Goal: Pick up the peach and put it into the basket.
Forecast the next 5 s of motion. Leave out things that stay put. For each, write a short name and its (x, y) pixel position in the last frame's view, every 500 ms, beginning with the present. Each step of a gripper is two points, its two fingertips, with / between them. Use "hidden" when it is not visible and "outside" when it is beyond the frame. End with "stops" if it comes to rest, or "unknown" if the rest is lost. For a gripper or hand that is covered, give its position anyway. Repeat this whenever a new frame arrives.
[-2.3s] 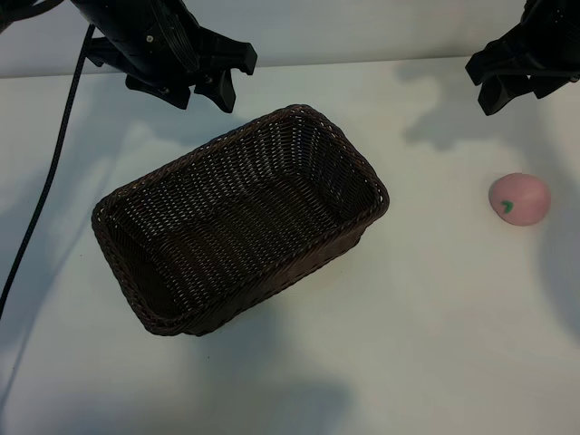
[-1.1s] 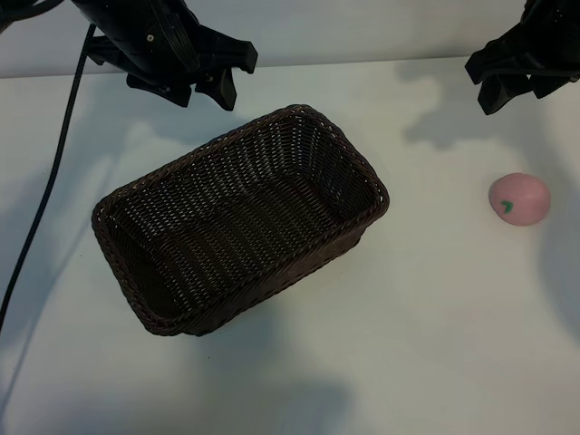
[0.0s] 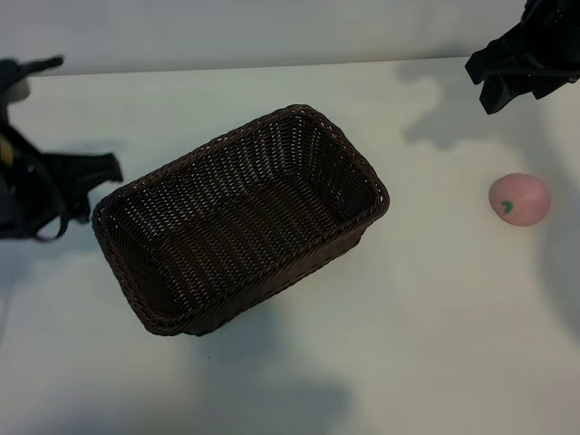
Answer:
dark brown wicker basket: (240, 220) (240, 220) (240, 220) (240, 220) (247, 217) (262, 210) (269, 194) (262, 164) (274, 148) (292, 140) (309, 142)
robot's left gripper: (31, 221)/(83, 207) (62, 261)/(107, 241) (107, 269)/(147, 248) (124, 277)/(162, 257) (139, 277)/(167, 260) (157, 266)/(169, 258) (161, 242)/(172, 235) (155, 211)/(165, 204) (151, 155)/(163, 151) (182, 139)/(193, 136) (211, 137)/(221, 134)

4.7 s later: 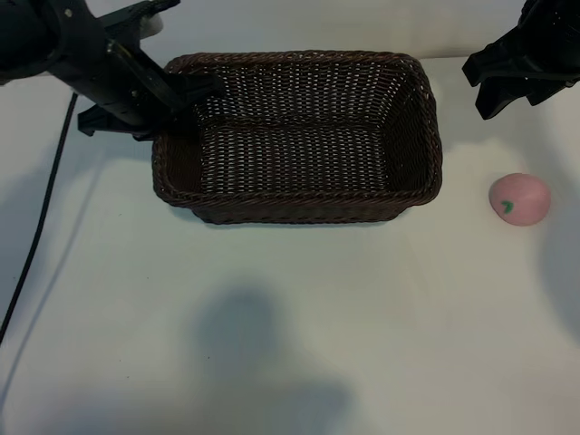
dark brown wicker basket: (297, 137) (315, 145) (315, 156) (316, 159) stops
robot's left gripper: (190, 135)/(200, 132) (214, 145)/(224, 142) (217, 152)/(227, 149) (218, 156)/(228, 154) (205, 166)/(243, 156) (167, 140)/(211, 133) (95, 102)/(147, 105) outside outside outside outside

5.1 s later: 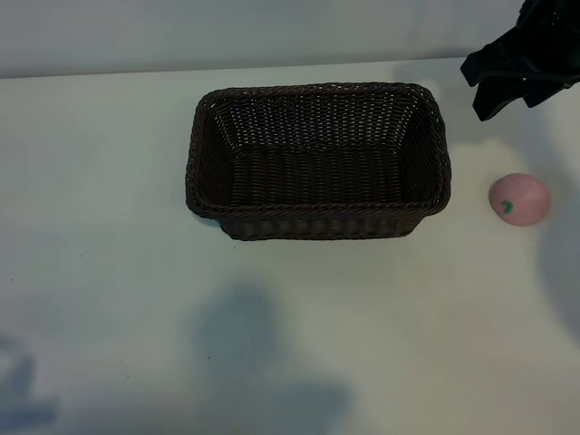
pink peach: (519, 199) (519, 199) (519, 199) (519, 199) (519, 199) (520, 200) (527, 188) (524, 138) (446, 117) (386, 124) (365, 157)
robot's right gripper: (482, 112)/(523, 101) (484, 112)/(525, 100) (489, 100)/(532, 90) (511, 126)/(554, 119) (514, 181)/(555, 178) (514, 191)/(549, 188) (532, 200)/(536, 200) (561, 99)/(565, 99) (492, 73)/(496, 72) (378, 106)/(381, 105) (361, 155)/(364, 154)

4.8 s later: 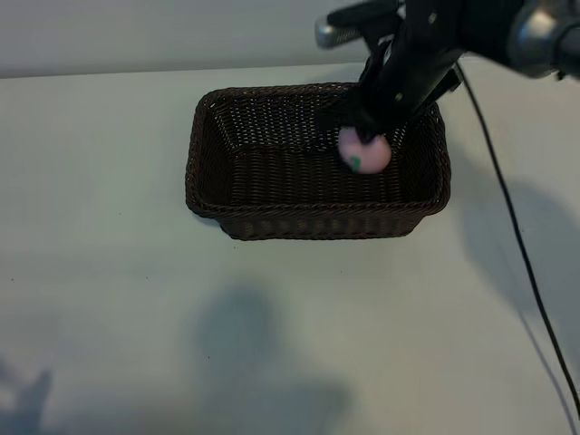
pink peach: (364, 149) (365, 168) stops
robot's right gripper: (362, 136)/(365, 135) (356, 160)/(372, 155) (345, 147)/(386, 133) (419, 61)/(462, 50) outside outside outside outside outside outside outside

